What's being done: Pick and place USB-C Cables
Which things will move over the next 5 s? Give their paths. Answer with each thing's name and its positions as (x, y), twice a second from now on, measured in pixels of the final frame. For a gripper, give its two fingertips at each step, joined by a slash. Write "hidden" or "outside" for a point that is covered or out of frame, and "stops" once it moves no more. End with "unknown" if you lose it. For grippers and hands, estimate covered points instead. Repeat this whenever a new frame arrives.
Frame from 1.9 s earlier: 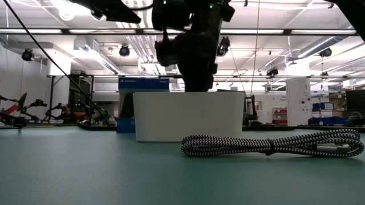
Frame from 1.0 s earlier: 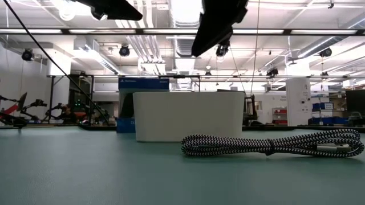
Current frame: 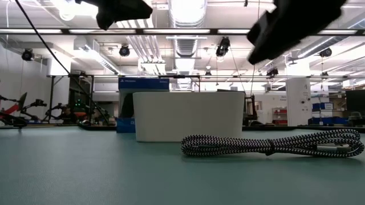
black-and-white braided cable: (273, 143) (273, 143) (273, 143) (273, 143) (272, 143) (269, 143) (266, 143) (258, 100) (259, 20) (259, 2) (256, 1)
robot's left gripper: (150, 15)/(151, 11) (161, 5)/outside (162, 2)/outside (162, 2)/outside (162, 2)/outside (162, 2)/outside (162, 2)/outside (162, 2)/outside (162, 2)/outside outside outside
robot's right gripper: (256, 53)/(252, 57) (293, 57)/(287, 60) (297, 71)/(290, 74) (283, 87)/(269, 93) (289, 139)/(271, 139) (282, 150)/(270, 150) (276, 147)/(276, 147) (270, 99)/(270, 99) (253, 14)/(253, 15) outside outside

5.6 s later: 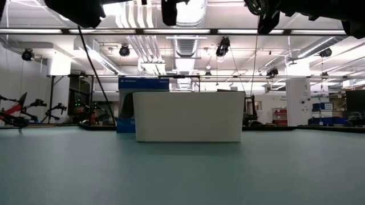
black-and-white braided cable: (252, 1) (250, 1) (249, 1) (247, 1) (240, 5) (219, 15) (192, 28) (181, 40) (183, 47) (182, 55) (182, 68)
robot's left gripper: outside outside outside outside outside (215, 7)/(215, 6) (197, 19)/(198, 18) (182, 38)/(183, 37) (188, 49)/(188, 49) (186, 59)/(186, 59) (187, 70)/(187, 70)

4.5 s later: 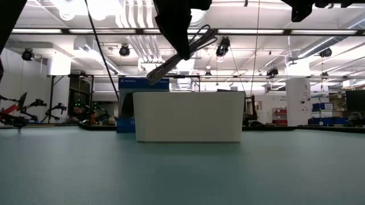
black-and-white braided cable: (182, 55) (182, 68) (182, 78) (183, 82) (183, 87) (182, 98) (181, 103) hidden hidden hidden hidden
robot's left gripper: (186, 59)/(186, 59) (187, 70)/(187, 70) (188, 80)/(188, 80) (191, 83)/(191, 83) (189, 85)/(190, 85) (183, 97)/(184, 98) (183, 104)/(183, 104) (183, 109)/(184, 110) (187, 108)/(187, 109) (190, 95)/(191, 95) (207, 47)/(208, 46)
robot's right gripper: outside outside outside outside outside outside outside outside outside outside/(276, 1) (275, 3)/(271, 9)

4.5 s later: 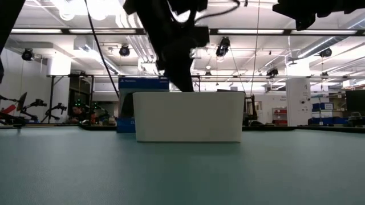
robot's left gripper: (190, 95)/(191, 95) (207, 47)/(208, 46) (196, 6)/(196, 3) outside (155, 12)/(156, 12) (152, 13)/(153, 13) (150, 19)/(150, 19) (149, 18)/(150, 18) (144, 21)/(145, 22) (138, 25)/(140, 26) (138, 25)/(140, 26)
robot's right gripper: outside/(276, 1) (275, 3)/(271, 9) (264, 23)/(263, 29) (247, 21)/(248, 28) (225, 39)/(229, 43) (208, 71)/(210, 71) (206, 103)/(211, 104) (208, 118)/(214, 118) (203, 118)/(209, 118) (199, 121)/(206, 122) (198, 122)/(204, 122)

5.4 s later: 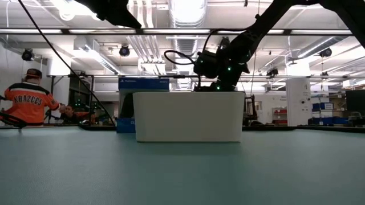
red bundled cable: hidden hidden hidden hidden hidden (206, 76) (201, 65) (196, 65) (190, 74) (191, 78) hidden
robot's right gripper: (199, 126)/(205, 127) (203, 130)/(208, 130) (206, 131)/(207, 131) (204, 124)/(204, 124) (204, 100)/(204, 100) (201, 77)/(201, 77) (193, 62)/(193, 62) (190, 66)/(190, 66) (183, 73)/(183, 73) (184, 78)/(184, 78) (182, 96)/(182, 96)

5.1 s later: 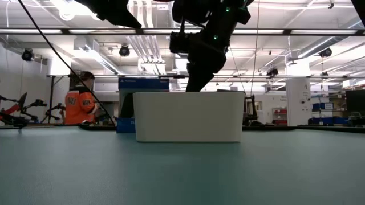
robot's right gripper: (182, 98)/(182, 98) (182, 102)/(182, 102) (181, 110)/(181, 110) (181, 110)/(181, 110) (178, 110)/(178, 110) (178, 113)/(178, 112) (179, 121)/(179, 121) (179, 121)/(179, 121) (178, 113)/(179, 112) (178, 86)/(178, 87) (182, 72)/(182, 73)

